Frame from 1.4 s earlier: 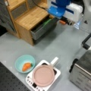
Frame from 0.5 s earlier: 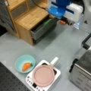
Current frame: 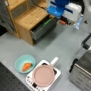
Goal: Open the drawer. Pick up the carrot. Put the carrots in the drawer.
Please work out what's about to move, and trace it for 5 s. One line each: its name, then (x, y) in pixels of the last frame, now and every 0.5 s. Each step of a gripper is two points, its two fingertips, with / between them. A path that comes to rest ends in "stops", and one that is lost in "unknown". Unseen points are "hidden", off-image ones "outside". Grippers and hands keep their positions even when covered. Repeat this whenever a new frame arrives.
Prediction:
gripper: (57, 18)/(67, 23) (52, 16)/(62, 21) (46, 17)/(56, 21) (47, 22)/(56, 27) (50, 19)/(60, 24) (52, 20)/(61, 25) (50, 21)/(59, 25) (49, 21)/(58, 26) (46, 20)/(55, 24) (45, 23)/(54, 27) (45, 23)/(54, 28)

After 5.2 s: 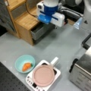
gray fabric drawer: (44, 27) (44, 27) (44, 27) (45, 28) (46, 28) (48, 29) (48, 29) stops
green toy vegetable: (47, 22) hidden hidden hidden hidden hidden hidden (55, 27) (55, 27) (55, 27) hidden
gripper: (45, 23)/(54, 28) (46, 25)/(55, 30) (47, 26)/(56, 31) (49, 28)/(58, 33) (50, 29)/(60, 34) (53, 31)/(63, 36) (55, 32)/(65, 37) (53, 28)/(62, 34) (52, 24)/(62, 31) (49, 25)/(58, 32) (40, 31)/(50, 38)

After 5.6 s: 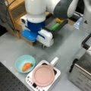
gripper: (33, 39)/(43, 46) (29, 43)/(38, 50) (28, 46)/(37, 53) (27, 50)/(36, 56) (26, 51)/(35, 58) (24, 54)/(32, 61) (21, 57)/(30, 64) (20, 60)/(29, 67) (21, 61)/(29, 67) (22, 61)/(30, 68) (22, 62)/(30, 68)

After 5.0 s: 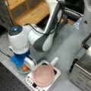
orange toy carrot: (27, 67) (27, 67) (27, 67) (27, 67) (26, 67) (25, 66) (25, 65) (25, 62) (26, 60) (29, 56) (33, 52)
gripper: (22, 62)/(30, 68) (22, 62)/(30, 68) (22, 62)/(30, 69) (25, 65)/(29, 68) (25, 65)/(29, 68) (24, 64)/(28, 67) (24, 62)/(28, 65) (25, 60)/(29, 63) (26, 57)/(30, 61) (27, 55)/(31, 58) (32, 49)/(36, 52)

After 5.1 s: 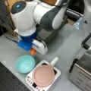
orange toy carrot: (33, 51) (39, 44) (39, 41) (40, 38) (40, 37) (41, 36) (45, 32) (48, 29) (47, 28) (45, 27) (43, 26)
gripper: (33, 48)/(37, 51) (38, 42)/(43, 45) (39, 37)/(44, 39) (38, 36)/(42, 38) (38, 35)/(43, 37) (38, 34)/(44, 36) (42, 29)/(48, 31) (46, 27)/(51, 29) (43, 25)/(49, 26) (40, 26)/(46, 26) (38, 25)/(44, 24)

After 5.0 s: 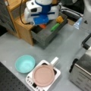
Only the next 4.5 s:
orange toy carrot: (43, 26) (44, 28) (44, 28) (44, 29) (45, 30) (44, 33) (44, 35) stops
gripper: (38, 25)/(44, 24) (39, 28)/(44, 26) (40, 30)/(45, 28) (40, 31)/(44, 28) (41, 31)/(44, 28) (41, 31)/(44, 29) (39, 33)/(46, 27) (39, 33)/(47, 27) (39, 29)/(50, 26) (44, 27)/(57, 28)

